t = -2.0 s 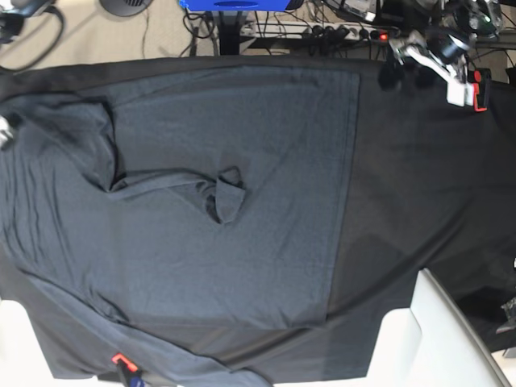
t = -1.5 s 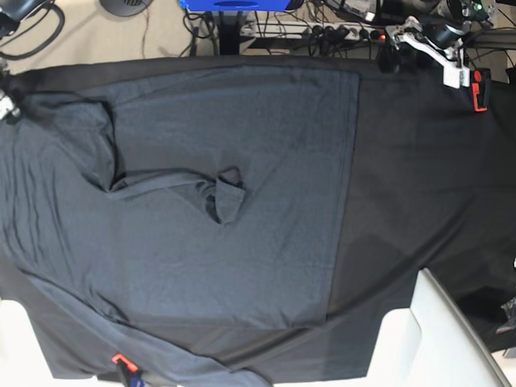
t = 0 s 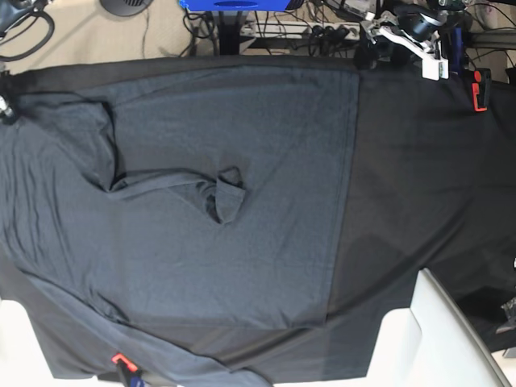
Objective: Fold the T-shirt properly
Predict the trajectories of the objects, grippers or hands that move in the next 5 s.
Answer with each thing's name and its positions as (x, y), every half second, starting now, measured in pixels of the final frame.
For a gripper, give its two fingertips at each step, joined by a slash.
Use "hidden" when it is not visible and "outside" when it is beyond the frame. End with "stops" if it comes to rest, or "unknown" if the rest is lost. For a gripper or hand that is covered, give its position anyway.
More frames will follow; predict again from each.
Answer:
dark grey long-sleeved T-shirt: (177, 205) (177, 205) (177, 205) (177, 205) (177, 205) (177, 205) (177, 205) (178, 204) (180, 203) (182, 199) (183, 195)
robot's left gripper: (394, 64)/(363, 68) (381, 66)/(349, 69) (391, 98)/(356, 99) (382, 84)/(351, 88) (359, 94)/(330, 98) (341, 88)/(340, 88) (345, 86)/(344, 86) (349, 84)/(348, 84) (367, 82)/(366, 82) (367, 82)/(366, 82) (370, 74)/(369, 75)
robot's right gripper: (10, 124)/(1, 110) (11, 115)/(10, 114) (11, 115)/(10, 114) (11, 114)/(10, 113) (11, 114)/(10, 113) (11, 114)/(10, 113) (10, 112)/(9, 111) outside outside (6, 107)/(5, 106) (11, 100)/(10, 99)

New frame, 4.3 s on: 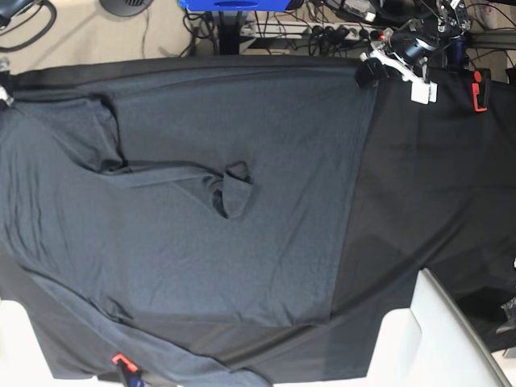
robot's left gripper: (367, 82)/(366, 82) (370, 75)/(369, 75) (370, 75)/(369, 75) (372, 75)/(368, 76) (394, 86)/(359, 90) (427, 124)/(386, 120) (391, 171)/(349, 161) (388, 144)/(373, 140) (397, 92)/(371, 87) (396, 87)/(371, 83) (396, 88)/(370, 83)
robot's right gripper: (2, 109)/(1, 108) (10, 102)/(10, 101) (11, 99)/(10, 98) (15, 105)/(6, 94) outside outside outside outside outside (7, 115)/outside (16, 112)/(5, 97)

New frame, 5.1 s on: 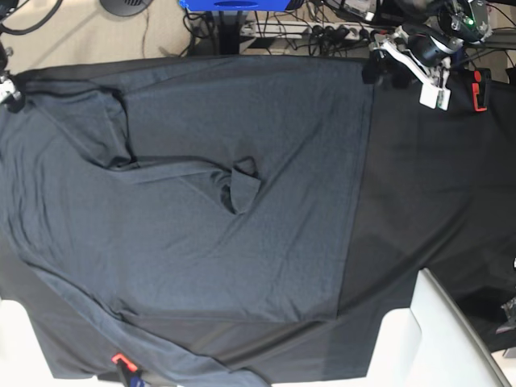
dark grey long-sleeved T-shirt: (183, 194) (183, 194) (183, 194) (183, 194) (183, 194) (183, 194) (183, 194) (183, 195) (183, 196) (180, 209) (178, 225)
robot's left gripper: (394, 84)/(369, 81) (381, 84)/(357, 83) (381, 81)/(358, 81) (407, 62)/(385, 66) (398, 81)/(373, 82) (389, 78)/(365, 80) (372, 89)/(351, 92) (357, 83)/(356, 83) (355, 95)/(354, 95) (364, 125)/(363, 125) (366, 142)/(365, 142)
robot's right gripper: (16, 110)/(6, 97) (16, 100)/(16, 100) (16, 100)/(16, 100) (16, 101)/(16, 100) (16, 101)/(16, 101) (16, 102)/(16, 102) (15, 102)/(14, 102) (15, 103)/(14, 102) (11, 120)/(10, 120) outside outside

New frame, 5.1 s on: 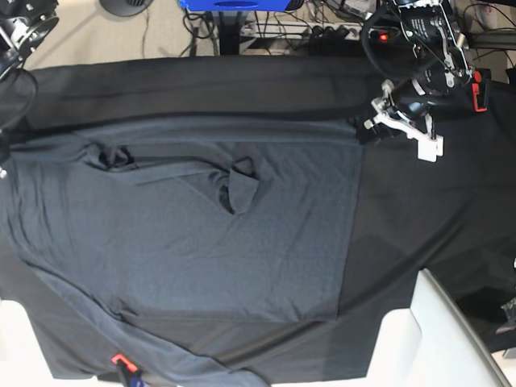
robot's left gripper: (365, 143)/(365, 144) (359, 142)/(359, 142) (361, 149)/(360, 149) (357, 148)/(356, 148) (362, 150)/(352, 159) (431, 152)/(412, 169) (425, 111)/(409, 112) (423, 93)/(407, 95) (423, 77)/(390, 83) (400, 96)/(371, 106) (387, 121)/(361, 134)
robot's right gripper: outside (7, 177)/(7, 177) (2, 185)/(2, 184) (5, 180)/(4, 180) (6, 207)/outside outside (3, 148)/(0, 127) outside (1, 156)/(1, 151) stops

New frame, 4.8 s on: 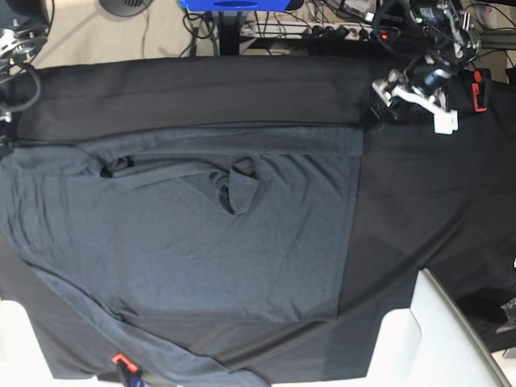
dark grey long-sleeved T-shirt: (178, 231) (178, 231) (178, 231) (178, 230) (182, 220) (188, 208) (192, 198) (196, 191) (198, 185) stops
robot's left gripper: (393, 114)/(367, 127) (365, 131)/(339, 142) (345, 136)/(332, 142) (334, 132)/(333, 132) (343, 124)/(342, 124) (356, 112)/(356, 112) (384, 91)/(383, 91) (383, 88)/(382, 88) (383, 88)/(382, 88) (380, 91)/(379, 91) (375, 87)/(374, 87)
robot's right gripper: (1, 154)/(1, 153) (1, 154)/(1, 153) (1, 154)/(1, 153) (5, 158)/(5, 157) outside outside outside (3, 105)/(2, 103) (5, 102)/(4, 101) (9, 98)/(9, 97) (9, 99)/(8, 95)

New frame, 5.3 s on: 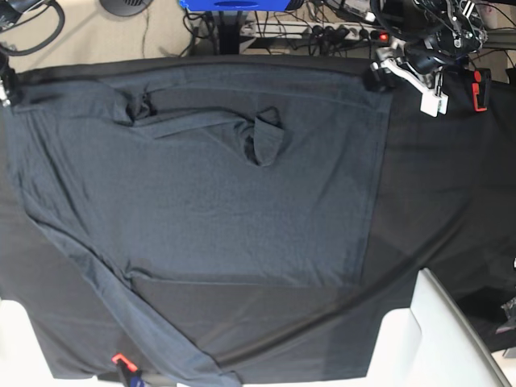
robot's left gripper: (384, 86)/(368, 88) (438, 84)/(404, 92) (462, 90)/(427, 98) (445, 90)/(436, 93) (446, 89)/(428, 94) (442, 87)/(424, 92) (442, 87)/(423, 92) (443, 88)/(425, 92) stops
robot's right gripper: (10, 106)/(5, 88) (8, 107)/(2, 88) outside (8, 220)/outside (36, 218)/(11, 209) (26, 206)/(23, 205) (17, 212)/(16, 212) (13, 171)/(13, 171) (26, 186)/(6, 183) (47, 226)/(27, 222) (60, 222)/(40, 216)

